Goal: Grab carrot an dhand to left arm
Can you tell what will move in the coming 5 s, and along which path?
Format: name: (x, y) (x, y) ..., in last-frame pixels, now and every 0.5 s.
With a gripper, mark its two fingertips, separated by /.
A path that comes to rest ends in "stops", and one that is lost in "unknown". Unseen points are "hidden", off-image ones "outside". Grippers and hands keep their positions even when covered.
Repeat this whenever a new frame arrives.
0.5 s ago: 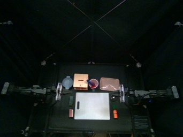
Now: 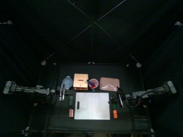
orange toy carrot: (115, 112) (115, 112) (115, 112) (115, 112) (115, 112) (115, 112) (115, 112) (107, 107) (99, 98) (93, 94) (90, 93)
robot's left gripper: (73, 93)/(73, 93) (76, 98)/(76, 98) (77, 98)/(77, 98) (77, 96)/(77, 98) (77, 96)/(76, 98) (77, 96)/(77, 99) (77, 95)/(77, 100) (77, 95)/(77, 100) (78, 94)/(77, 99) (81, 93)/(81, 100) (85, 92)/(85, 99)
robot's right gripper: (109, 101)/(109, 101) (115, 115)/(115, 115) (115, 114)/(115, 114) (114, 113)/(117, 111) (112, 114)/(118, 111) (111, 113)/(116, 110) (112, 112)/(116, 110) (105, 108)/(108, 105) (97, 98)/(100, 94) (91, 95)/(94, 91) (89, 95)/(92, 91)

